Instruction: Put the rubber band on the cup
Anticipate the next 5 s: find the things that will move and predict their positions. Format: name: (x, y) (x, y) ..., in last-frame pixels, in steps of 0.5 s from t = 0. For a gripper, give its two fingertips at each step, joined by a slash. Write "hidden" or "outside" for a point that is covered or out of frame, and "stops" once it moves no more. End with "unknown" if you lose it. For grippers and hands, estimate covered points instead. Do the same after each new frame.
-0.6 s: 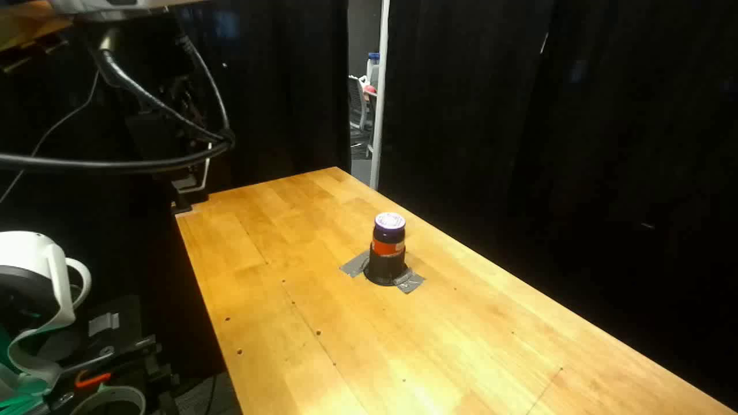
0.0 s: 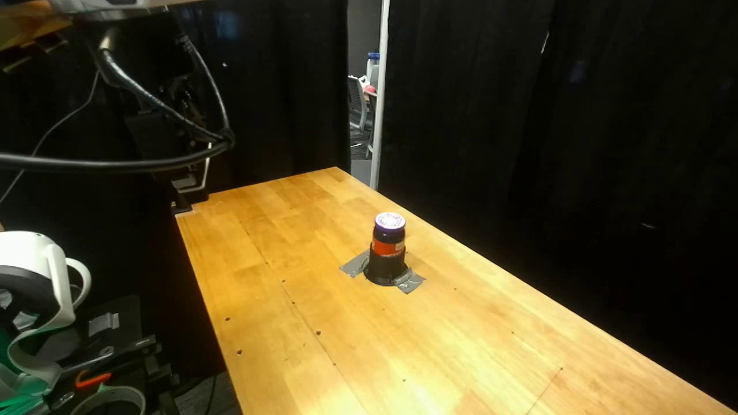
thin pale rubber band: (191, 188) (224, 175) (257, 163) (291, 151) (341, 154) (356, 160) (390, 187) (400, 208) (398, 217) (391, 221) (395, 224)
gripper: (202, 200)/(209, 161) (200, 194)/(203, 158) (234, 157)/(218, 136) (307, 165)/(281, 158) (355, 164)/(335, 160) (366, 168)/(350, 163) (396, 199)/(383, 188) (409, 223)/(398, 209) (398, 236)/(391, 220) (391, 239)/(385, 223) (391, 242)/(387, 225)

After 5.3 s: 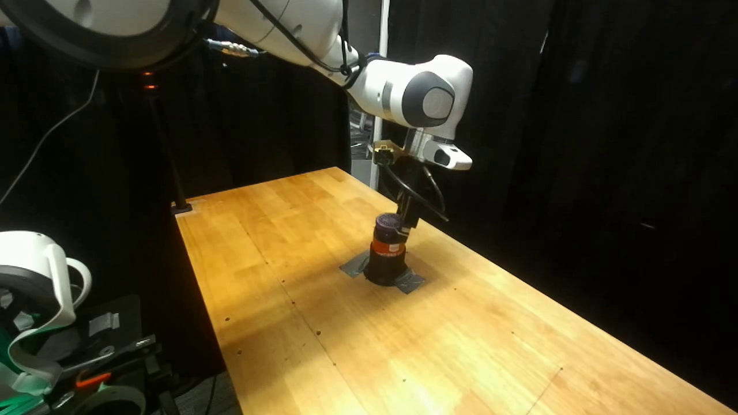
thin pale rubber band: (399, 228) (398, 232) (390, 232) (384, 232) (384, 232) (382, 230) (378, 228) (382, 228) (390, 229) stops
gripper: (402, 242)/(400, 225) (405, 244)/(403, 228) (379, 238)/(373, 218) (362, 246)/(357, 224) (369, 244)/(365, 231) (364, 242)/(365, 240) (368, 234)/(369, 230) (372, 227)/(372, 223) (372, 209)/(373, 206) (339, 238)/(342, 222) (267, 262)/(274, 234)

